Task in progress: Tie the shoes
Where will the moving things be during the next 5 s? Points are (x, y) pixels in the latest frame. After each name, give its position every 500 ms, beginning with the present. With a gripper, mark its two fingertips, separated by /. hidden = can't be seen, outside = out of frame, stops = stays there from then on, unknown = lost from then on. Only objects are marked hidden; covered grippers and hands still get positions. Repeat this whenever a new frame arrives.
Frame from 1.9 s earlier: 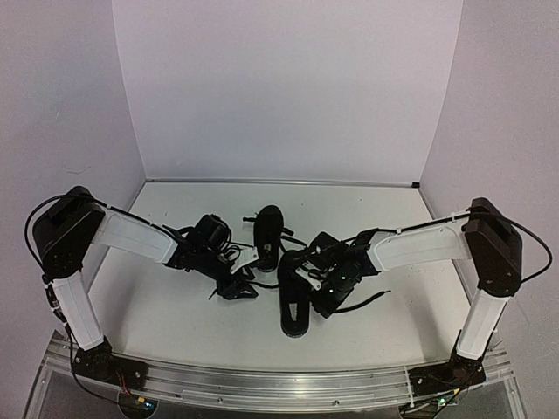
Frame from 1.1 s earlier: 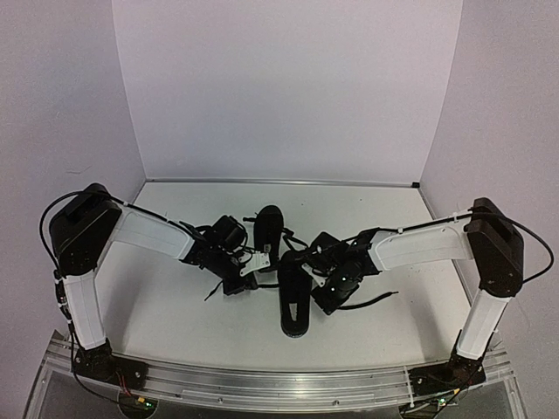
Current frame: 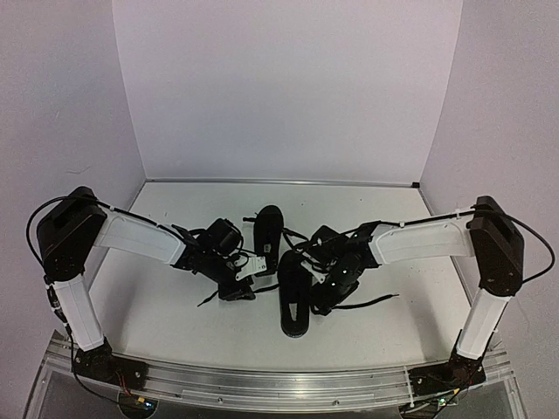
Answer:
left gripper: (255, 297)/(253, 284) (270, 292)/(267, 277) (273, 290)/(271, 282) (279, 280)/(278, 277) (285, 273)/(284, 270) (287, 271)/(286, 268) (286, 275)/(286, 266) (285, 280)/(284, 265) (286, 276)/(285, 271) stops
right gripper: (310, 306)/(309, 291) (311, 268)/(308, 260) (315, 252)/(312, 244) (303, 263)/(300, 255) (281, 270)/(279, 259) (280, 273)/(279, 262) (281, 272)/(280, 264) (282, 270)/(281, 266) (282, 270)/(281, 267) (281, 267)/(280, 265) (280, 268)/(278, 261)

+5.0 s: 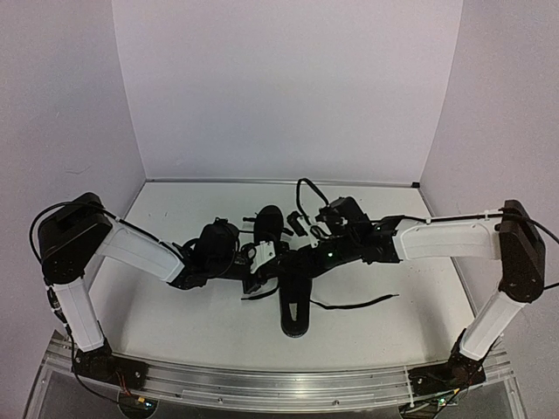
left gripper: (286, 274)/(286, 271) (286, 273)/(285, 271) (286, 273)/(285, 271) (285, 275)/(284, 268) (284, 280)/(282, 257) (295, 276)/(291, 256) (294, 271)/(293, 263) (291, 266)/(290, 263) (285, 265)/(284, 263) (287, 271)/(285, 260) (292, 278)/(288, 257)
right gripper: (279, 268)/(278, 261) (288, 266)/(285, 254) (282, 269)/(280, 259) (284, 263)/(283, 260) (295, 254)/(294, 252) (296, 256)/(295, 253) (298, 257)/(297, 255) (289, 262)/(288, 259) (286, 263)/(286, 260) (289, 262)/(288, 259) (292, 261)/(291, 258)

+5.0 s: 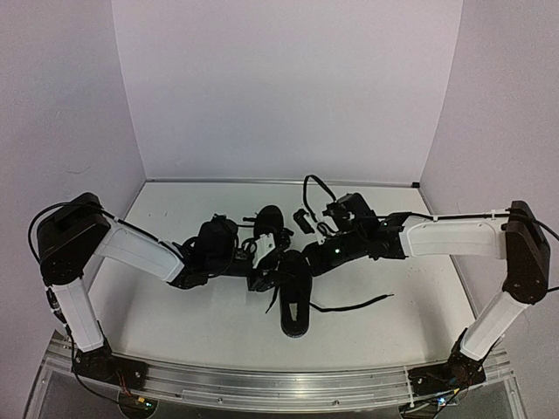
black shoelace: (310, 290) (310, 290) (310, 290) (310, 290) (310, 290) (310, 290) (309, 291) (308, 289) (301, 279) (291, 275) (282, 277)
left gripper: (293, 278)/(288, 257) (300, 280)/(295, 260) (301, 276)/(300, 272) (302, 275)/(301, 273) (302, 277)/(302, 274) (303, 278)/(302, 275) (303, 278)/(302, 275) (300, 282)/(299, 280) (299, 287)/(298, 285) (300, 294)/(300, 291) (302, 301)/(302, 298)
right gripper: (292, 261)/(291, 258) (292, 261)/(291, 258) (296, 262)/(295, 259) (323, 273)/(321, 269) (358, 297)/(350, 291) (367, 306)/(357, 298) (362, 299)/(360, 296) (362, 286)/(361, 283) (331, 244)/(329, 241) (278, 234)/(277, 231) (249, 238)/(248, 236)

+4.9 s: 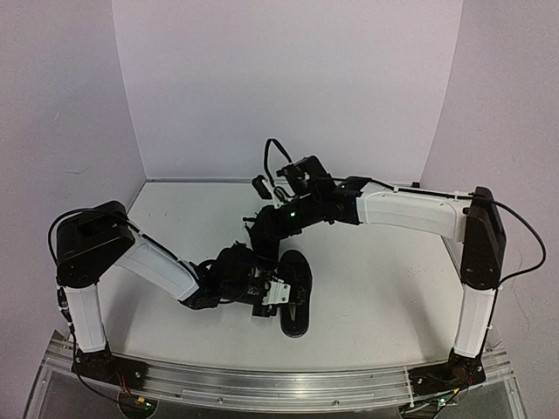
black shoelace: (284, 274) (278, 285) (274, 291) stops
left gripper: (301, 299)/(301, 297) (304, 305)/(304, 302) (304, 305)/(304, 302) (300, 291)/(299, 288) (295, 283)/(294, 280) stops
right gripper: (250, 231)/(249, 229) (246, 258)/(245, 255) (260, 231)/(257, 223) (303, 250)/(301, 244) (301, 257)/(299, 248) (264, 297)/(264, 286) (253, 309)/(253, 297) (244, 316)/(246, 303) (240, 316)/(242, 305) (237, 314)/(238, 309) (236, 313)/(237, 311)

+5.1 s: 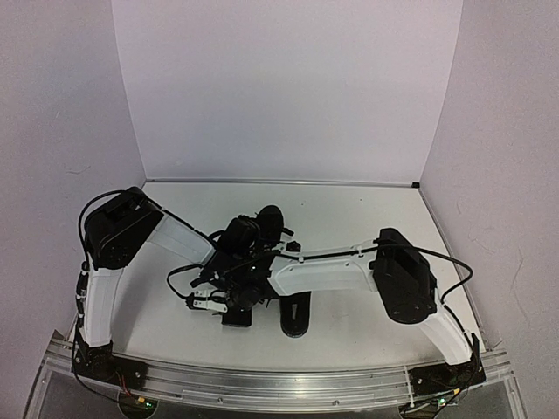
black shoelace: (274, 290) (276, 290) (282, 289) (288, 286) (294, 281) (297, 283) (299, 287) (302, 289) (302, 292) stops
left gripper: (297, 284)/(296, 281) (296, 283)/(296, 281) (295, 282)/(294, 279) (294, 279)/(293, 277) (293, 278)/(292, 275) (288, 277)/(287, 274) (285, 278)/(284, 275) (289, 275)/(288, 272) (293, 276)/(292, 273) stops
right gripper: (236, 313)/(237, 311) (243, 315)/(243, 312) (255, 304)/(256, 302) (285, 290)/(286, 287) (322, 273)/(321, 271) (338, 282)/(337, 280) (349, 294)/(349, 292) (354, 303)/(353, 300) (342, 299)/(341, 295) (322, 286)/(322, 281) (310, 280)/(310, 275)

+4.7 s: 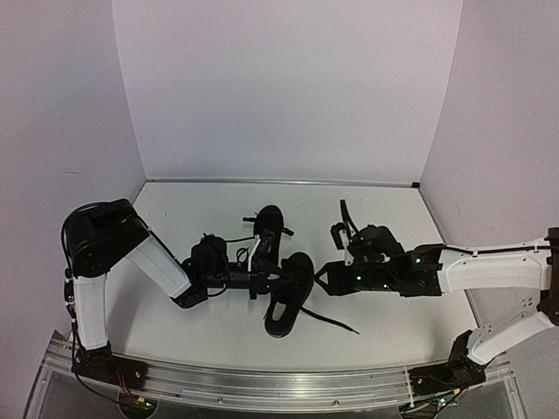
left gripper: (297, 279)/(296, 277) (292, 280)/(291, 277) (286, 281)/(285, 278) (281, 282)/(280, 278) (281, 282)/(280, 278) (276, 283)/(275, 280) (270, 275)/(267, 267) (271, 280)/(268, 264) (278, 294)/(279, 272) (284, 297)/(286, 276) (287, 297)/(289, 279)
right gripper: (314, 280)/(314, 276) (306, 280)/(306, 274) (298, 280)/(297, 272) (291, 280)/(289, 270) (292, 279)/(291, 275) (300, 279)/(299, 277) stops

